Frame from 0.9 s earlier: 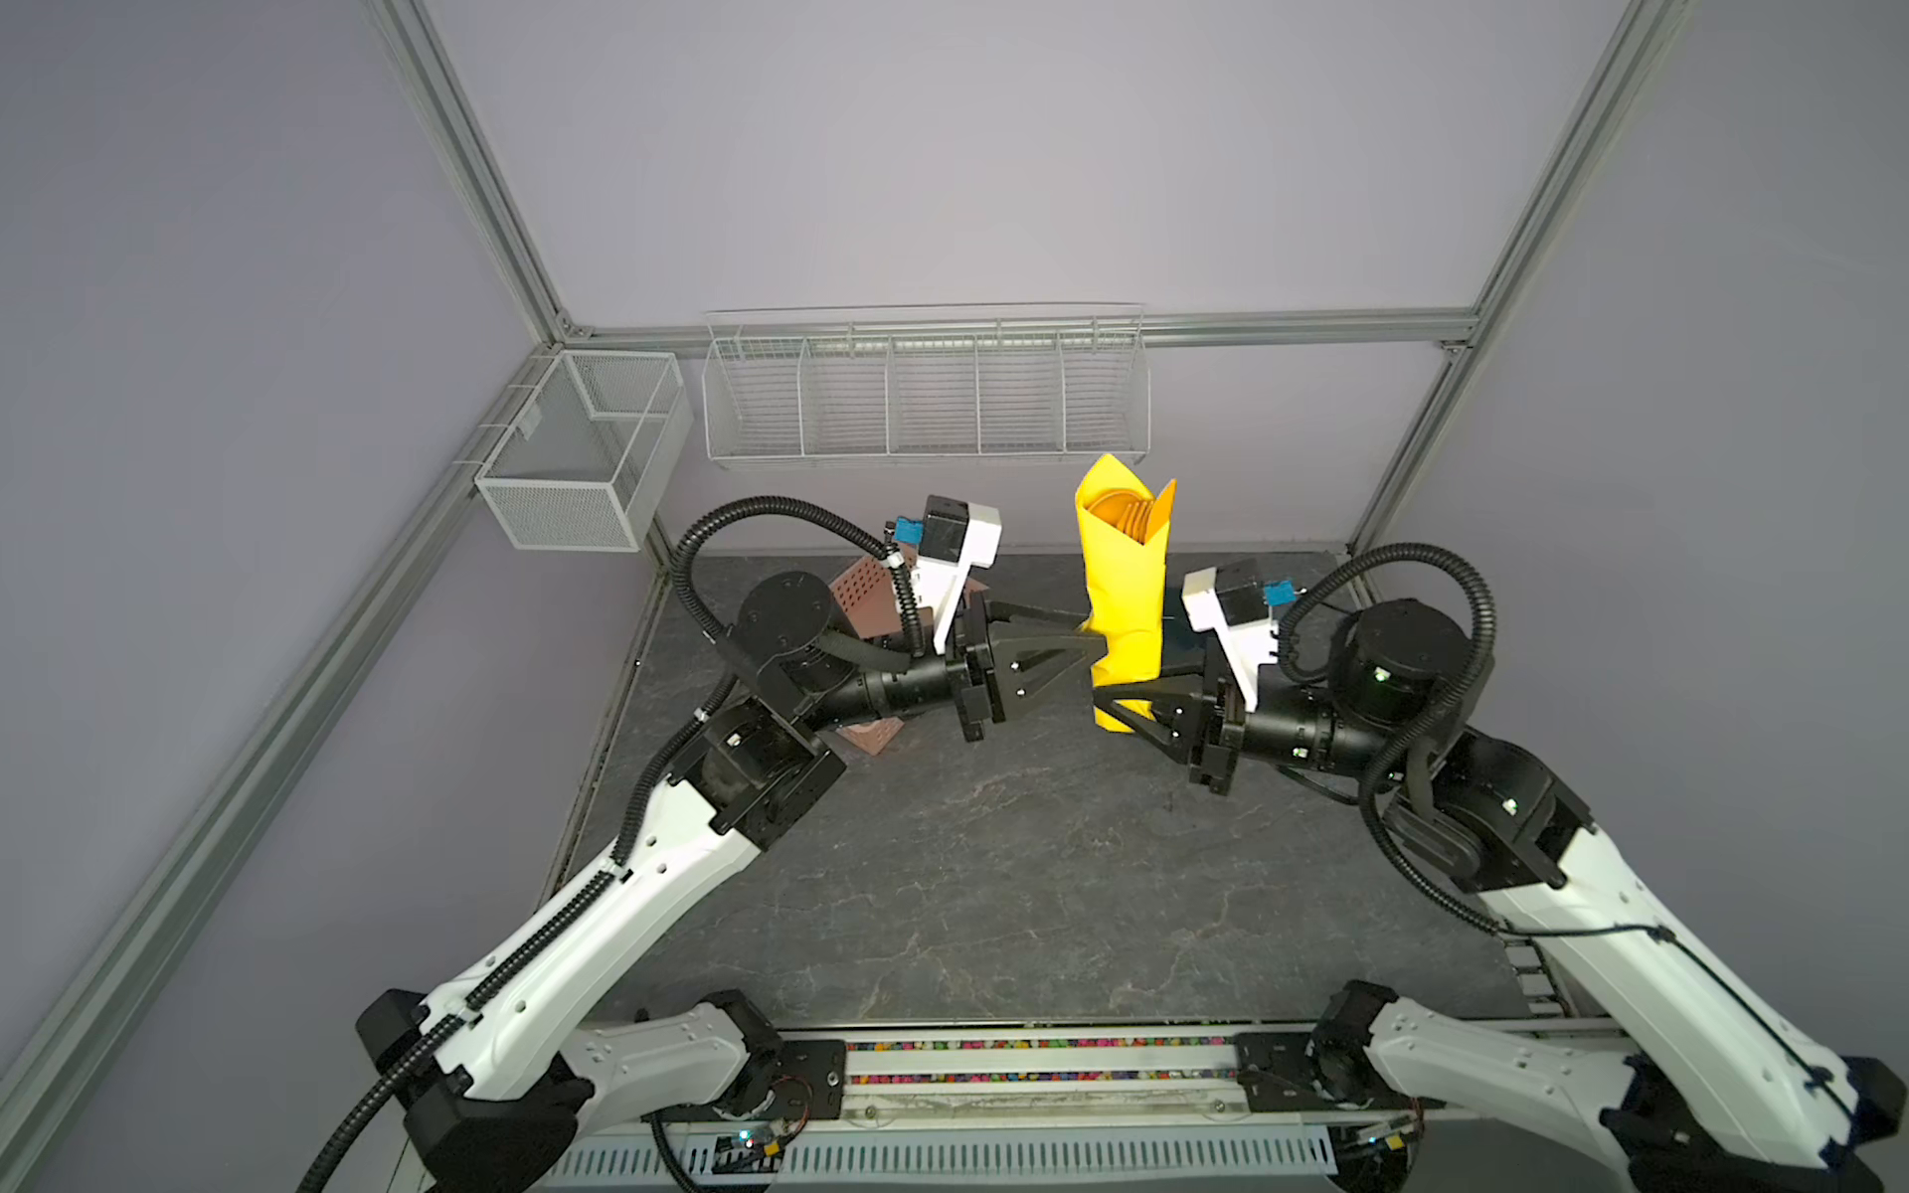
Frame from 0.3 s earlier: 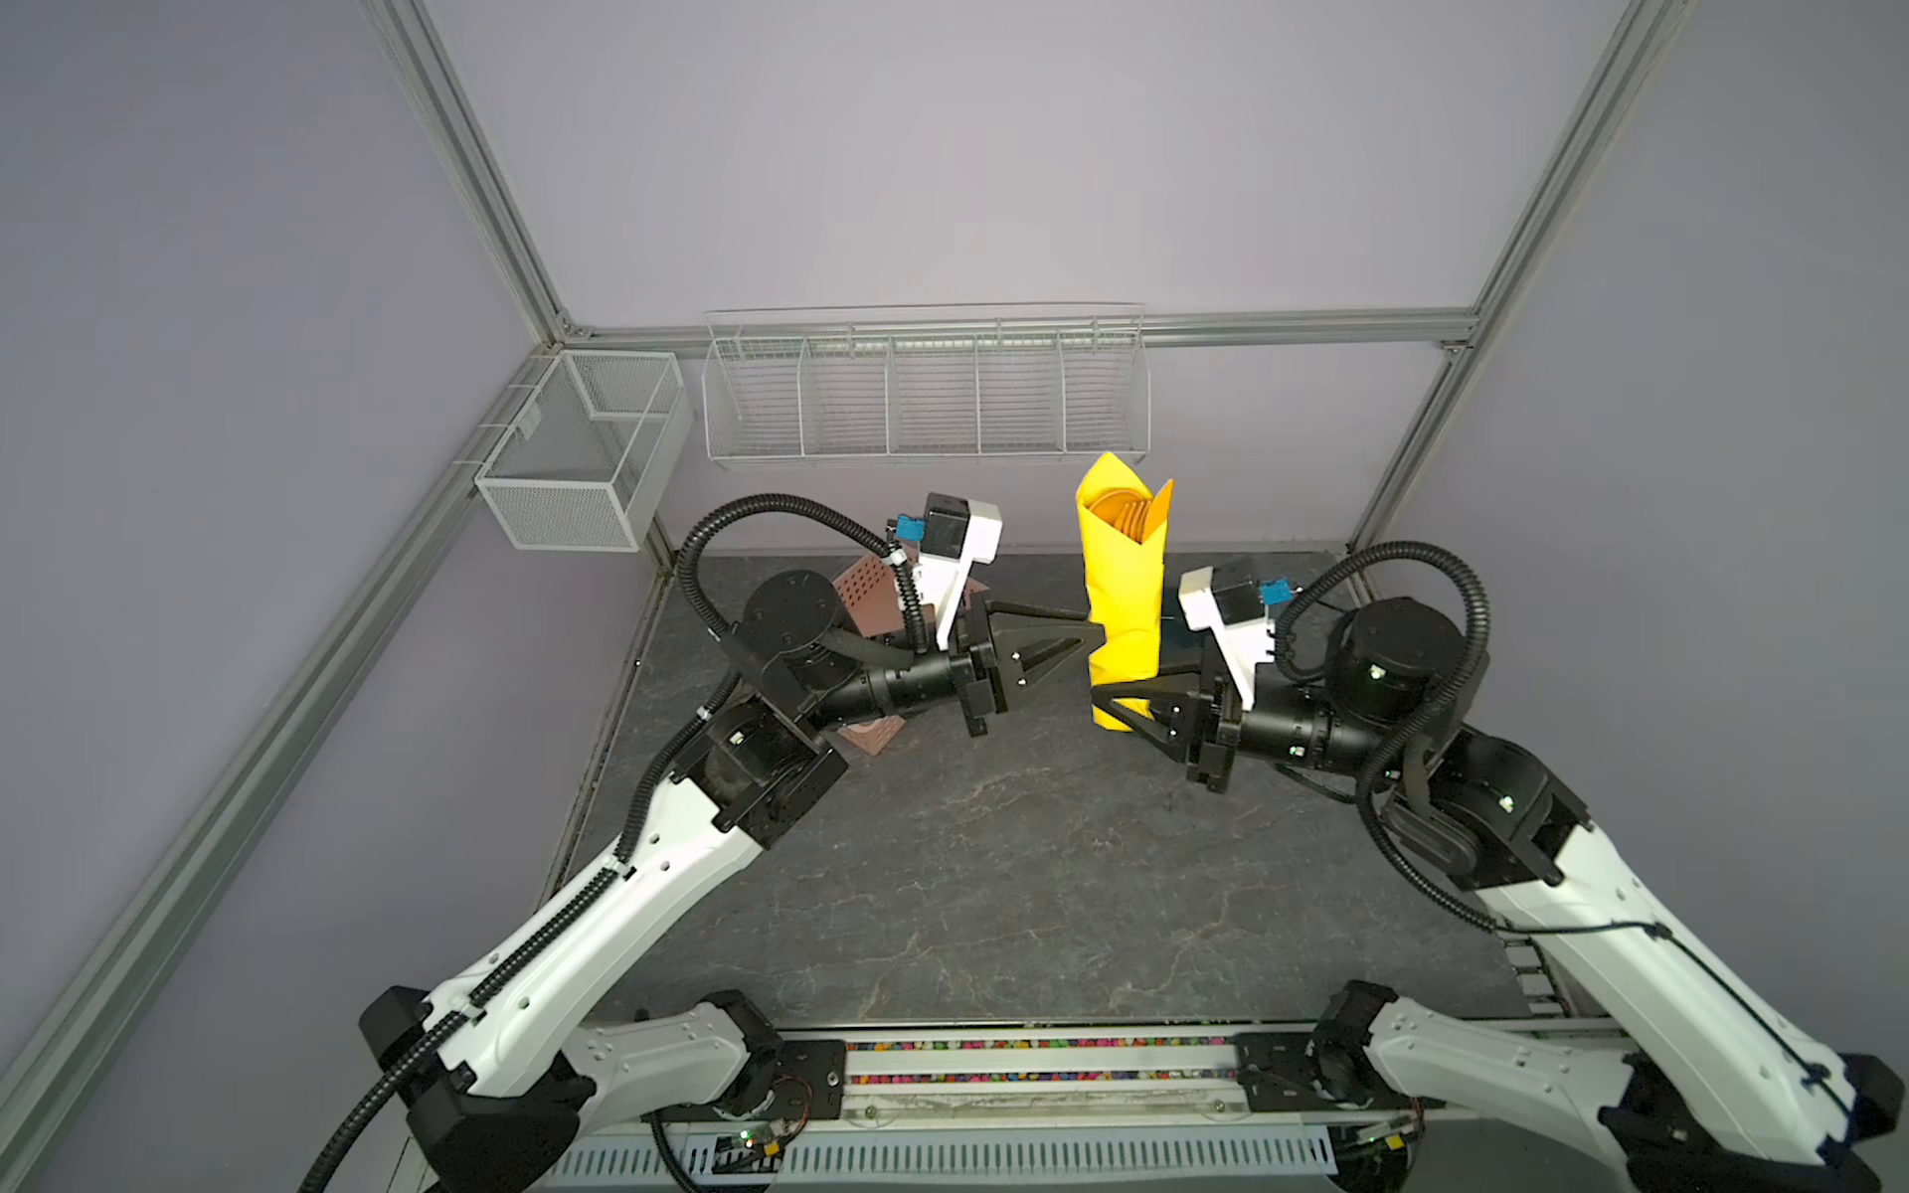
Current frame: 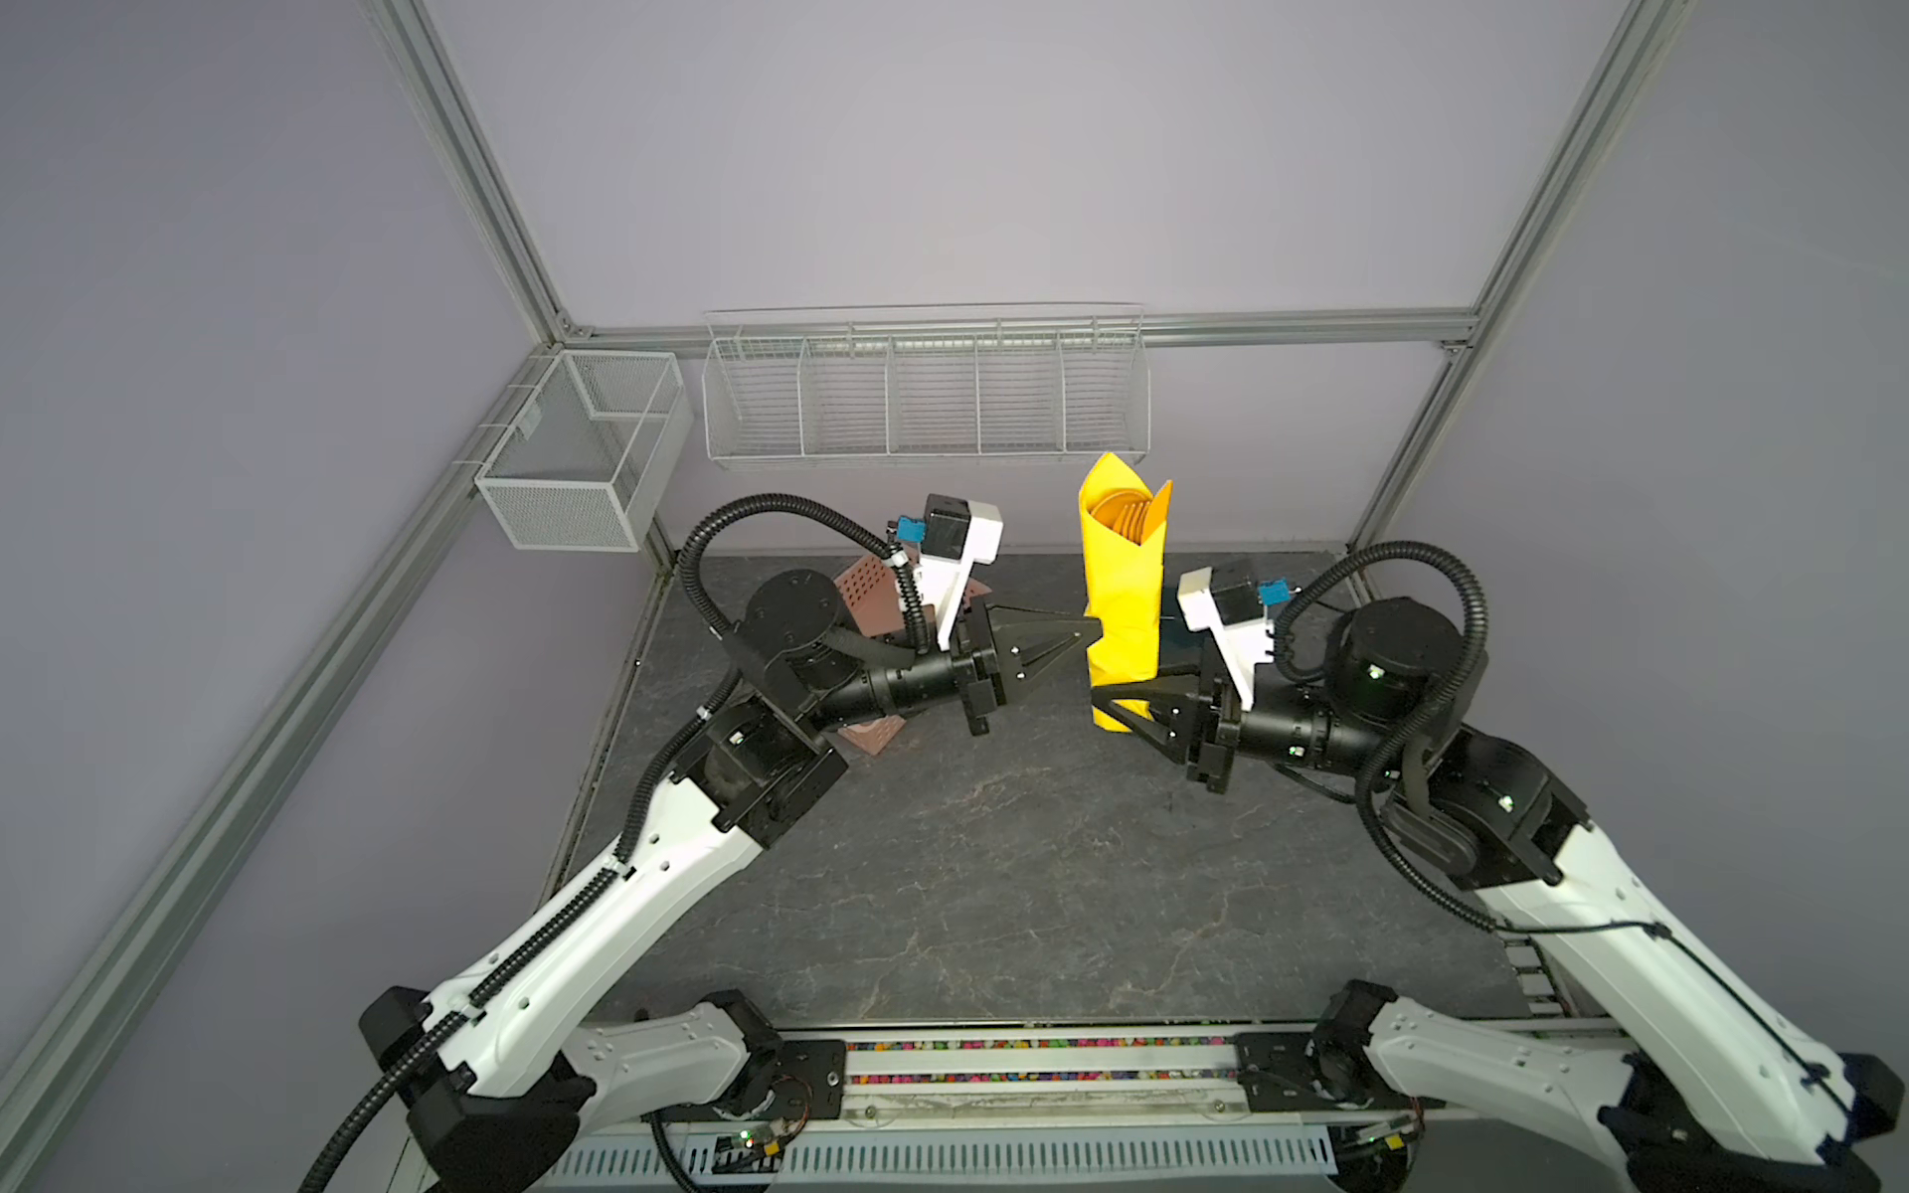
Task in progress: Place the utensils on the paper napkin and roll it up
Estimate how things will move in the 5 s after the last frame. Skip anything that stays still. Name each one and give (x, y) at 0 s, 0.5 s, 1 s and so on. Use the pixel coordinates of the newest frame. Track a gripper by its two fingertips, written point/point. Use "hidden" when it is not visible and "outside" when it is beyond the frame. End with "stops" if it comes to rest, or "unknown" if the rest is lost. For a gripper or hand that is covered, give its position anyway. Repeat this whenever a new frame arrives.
yellow napkin roll with utensils: (1122, 591) (1084, 577) (987, 571) (906, 578) (882, 620) (895, 657) (919, 672) (951, 647) (945, 645) (942, 657) (936, 668)
left gripper: (1098, 620)/(1101, 635) (1061, 608)/(1064, 620) (970, 586)/(972, 598) (897, 578)/(897, 590) (881, 611)/(879, 623) (892, 646)/(889, 658) (916, 666)/(913, 677) (945, 638)/(945, 647) (940, 636)/(939, 648) (939, 648)/(936, 657) (927, 662)/(927, 671)
right gripper: (1092, 689)/(1095, 701) (1104, 695)/(1097, 712) (1140, 673)/(1118, 699) (1166, 658)/(1134, 690) (1167, 664)/(1137, 693) (1170, 670)/(1141, 696) (1172, 676)/(1145, 700) stops

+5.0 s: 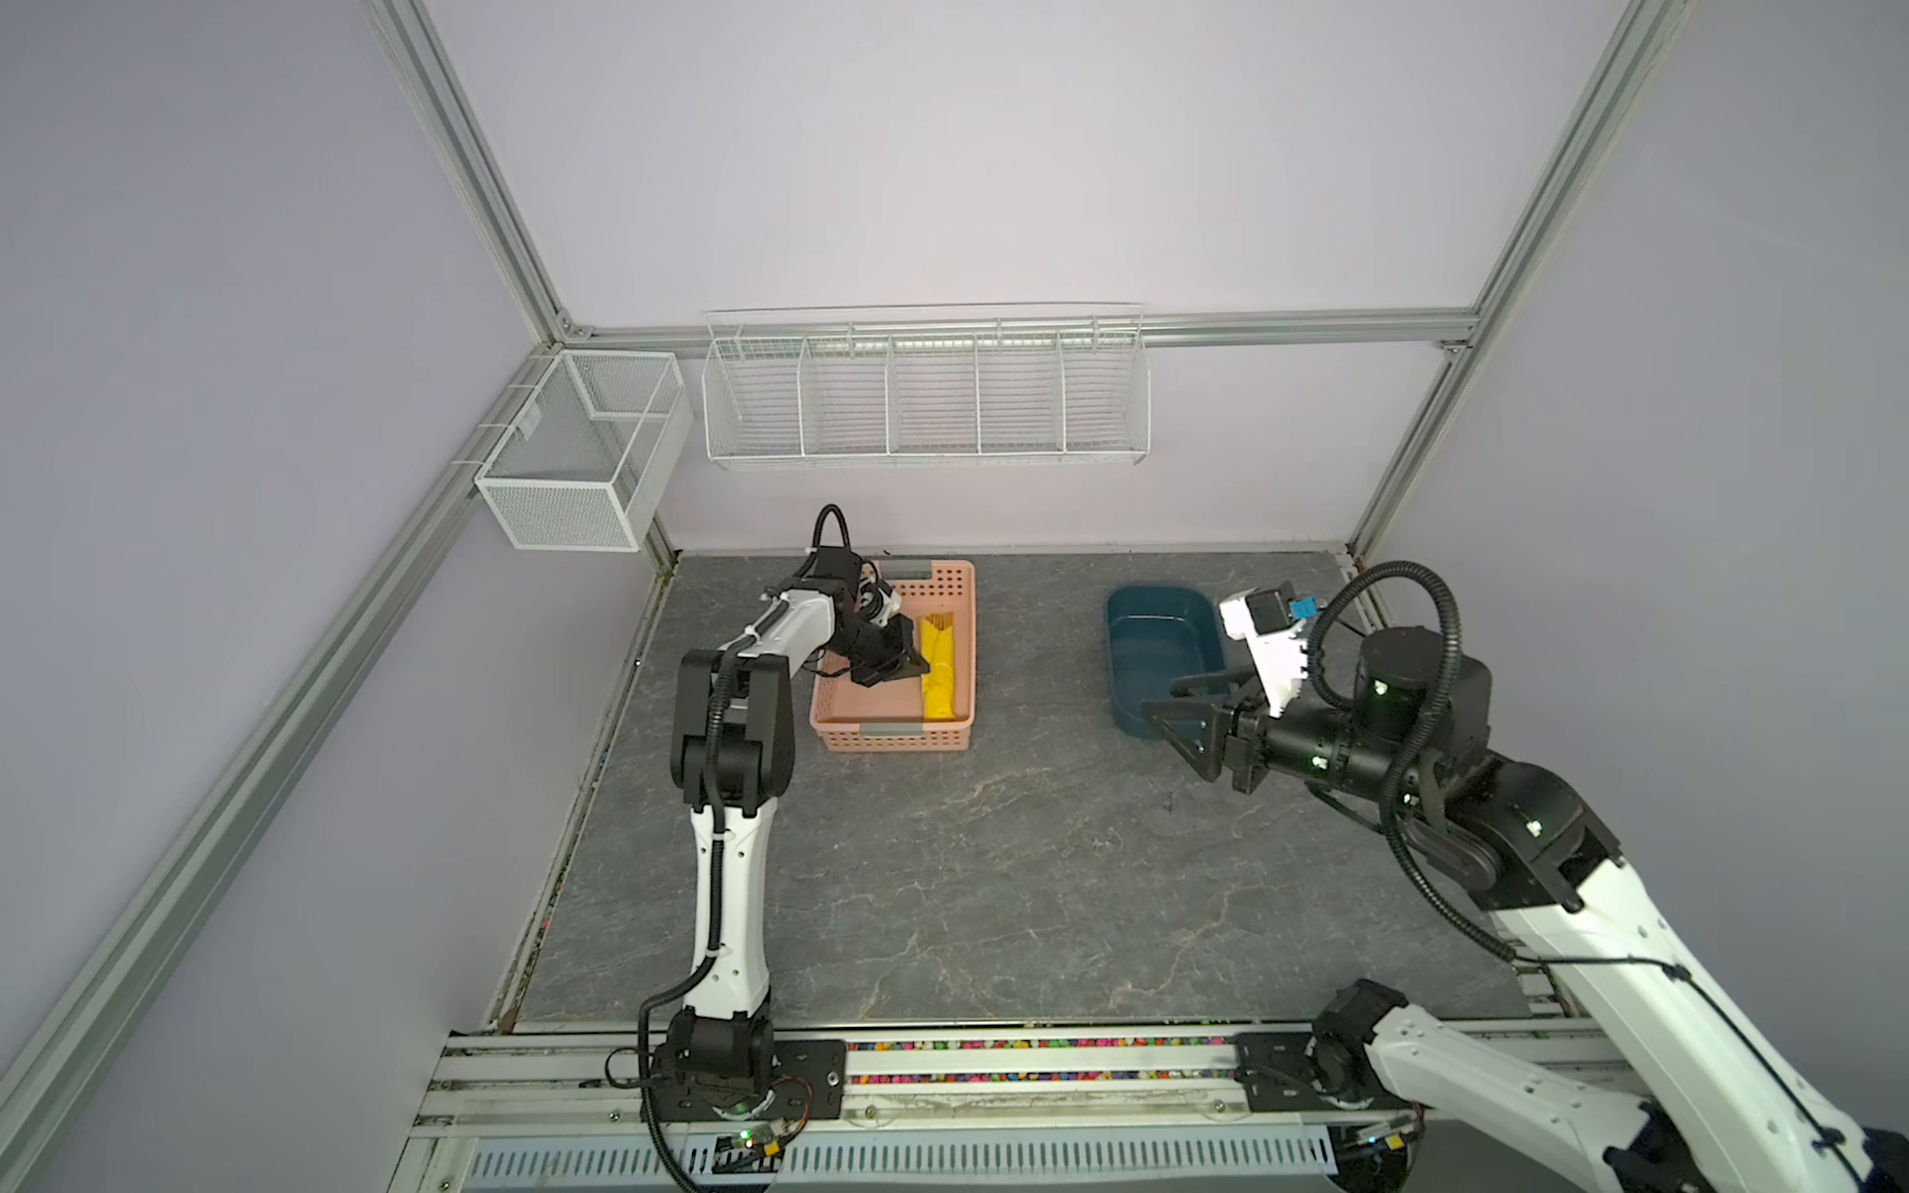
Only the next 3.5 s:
left gripper: (928, 662)/(928, 671) (922, 662)/(922, 674) (922, 644)/(919, 656) (882, 667)/(881, 681) (843, 689)/(844, 705) (811, 712)/(814, 730) (811, 737)/(814, 755) (811, 752)/(814, 769)
right gripper: (1169, 686)/(1139, 707) (1169, 683)/(1139, 707) (1166, 677)/(1134, 701) (1196, 678)/(1173, 703) (1226, 679)/(1212, 705) (1251, 686)/(1245, 712) (1256, 714)/(1250, 739) (1259, 731)/(1253, 755)

